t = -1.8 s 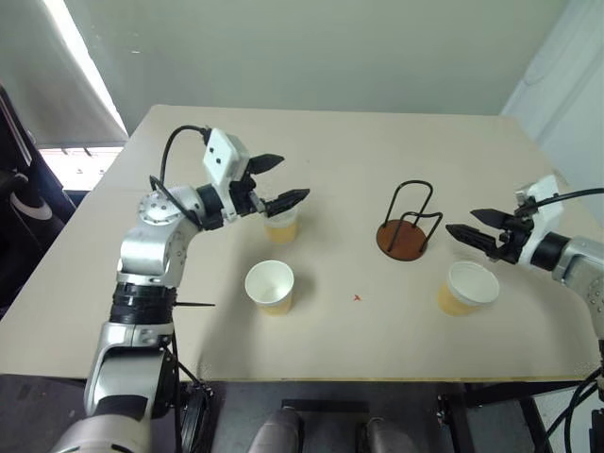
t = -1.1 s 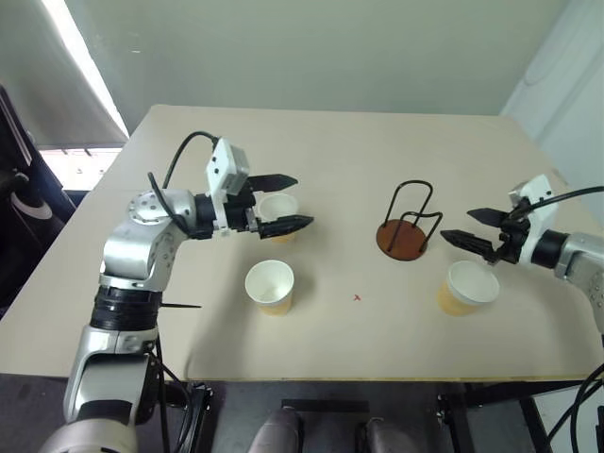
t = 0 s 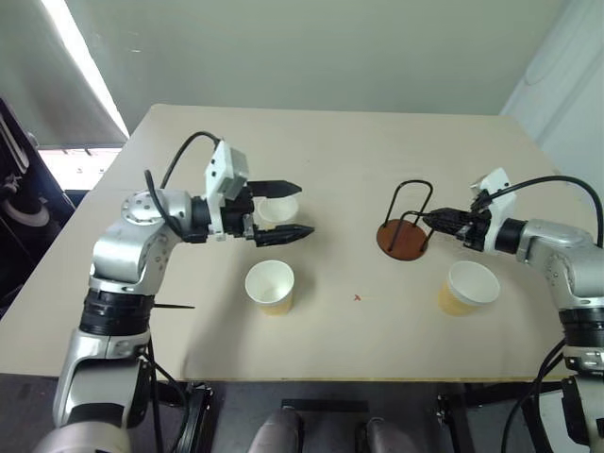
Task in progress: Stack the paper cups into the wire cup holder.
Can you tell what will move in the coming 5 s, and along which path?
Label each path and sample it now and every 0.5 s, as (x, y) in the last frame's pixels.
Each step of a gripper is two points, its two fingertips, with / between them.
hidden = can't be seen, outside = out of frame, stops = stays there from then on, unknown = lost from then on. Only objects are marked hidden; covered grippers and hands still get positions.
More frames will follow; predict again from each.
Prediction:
wire cup holder with wooden base: (408, 223) (382, 231) (368, 253) (365, 262) stops
yellow and white paper cup: (271, 287) (271, 287) (271, 287) (271, 287) (268, 288) (267, 289) (267, 289) (267, 289) (267, 289) (267, 283) (293, 239)
left gripper: (302, 189)/(315, 228) (292, 219)/(297, 263) (288, 228)/(292, 272) (288, 229)/(292, 273) (277, 244)/(276, 293) (265, 261)/(255, 313) (271, 271)/(256, 321) (274, 277)/(255, 326) (272, 291)/(261, 320) (270, 295)/(268, 307) (291, 245)/(296, 259)
right gripper: (427, 214)/(422, 219) (402, 221)/(399, 225) (385, 242)/(382, 248) (383, 252)/(379, 271) (397, 244)/(387, 276) (395, 211)/(381, 247) (387, 215)/(373, 254) (402, 238)/(396, 282) (409, 243)/(405, 288) (413, 243)/(409, 288) (428, 237)/(422, 278)

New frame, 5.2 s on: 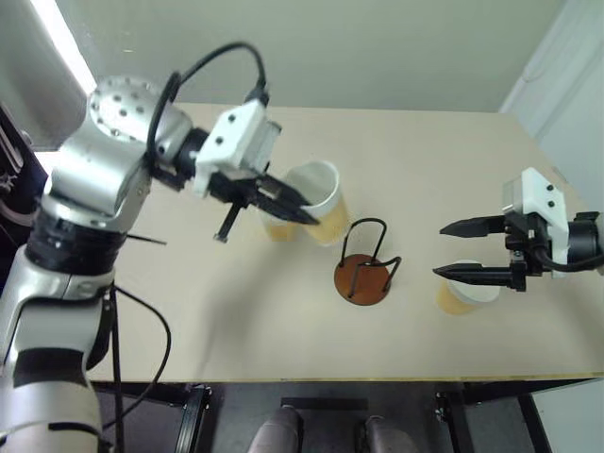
yellow and white paper cup: (317, 202) (361, 212) (378, 218) (378, 243) (378, 258) (378, 258) (377, 258) stops
yellow and white paper cup: (468, 288) (470, 289) (473, 290) (474, 290) (475, 290) (475, 289) (472, 288) (472, 239) (417, 203) (395, 225) (379, 243)
left gripper: (312, 205)/(320, 223) (358, 216)/(361, 233) (375, 222)/(377, 237) (396, 214)/(379, 247) (394, 187)/(369, 236) (348, 176)/(334, 226) (342, 181)/(329, 231) (321, 187)/(311, 235) (301, 196)/(290, 243) stops
right gripper: (439, 231)/(431, 270) (458, 235)/(449, 274) (471, 234)/(460, 275) (473, 236)/(461, 276) (477, 254)/(466, 293) (476, 277)/(472, 316) (470, 287)/(470, 309) (478, 246)/(463, 259) (426, 213)/(412, 230) (404, 229)/(399, 247) (389, 239)/(394, 260)

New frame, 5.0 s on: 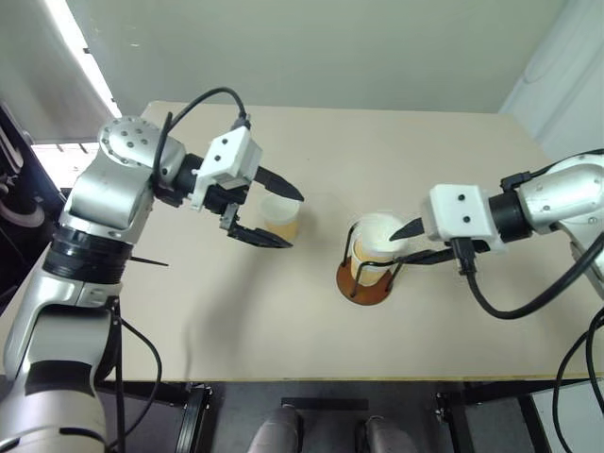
yellow and white paper cup: (280, 217) (280, 217) (280, 217) (285, 213) (291, 208) (296, 203) (311, 200) (346, 200) (371, 197) (381, 212) (381, 214)
left gripper: (305, 199)/(293, 245) (293, 190)/(284, 234) (287, 187)/(277, 226) (287, 194)/(279, 224) (291, 202)/(287, 222) (294, 210)/(294, 219) (304, 208)/(307, 219) (337, 206)/(338, 220) (360, 204)/(361, 218) (371, 217)/(370, 230) (371, 220)/(369, 232)
right gripper: (389, 239)/(394, 260) (382, 194)/(383, 246) (394, 194)/(392, 247) (406, 192)/(402, 242) (417, 191)/(411, 239) (428, 190)/(420, 235) (456, 206)/(451, 252) (461, 218)/(458, 265) (466, 210)/(461, 260) (477, 205)/(469, 255) (481, 203)/(472, 254)

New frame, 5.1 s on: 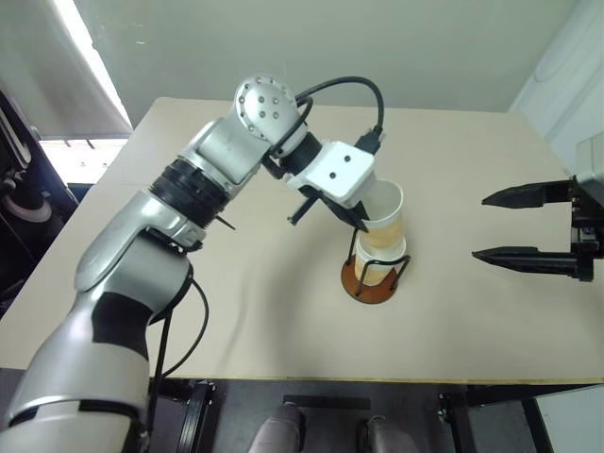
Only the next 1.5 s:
yellow and white paper cup: (380, 214) (383, 238) (379, 246) (377, 244)
left gripper: (370, 220)/(368, 232) (385, 208)/(362, 239) (354, 169)/(345, 213) (286, 150)/(310, 183)
right gripper: (481, 203)/(472, 254) (480, 202)/(470, 253) (478, 187)/(460, 223) (478, 170)/(448, 184)

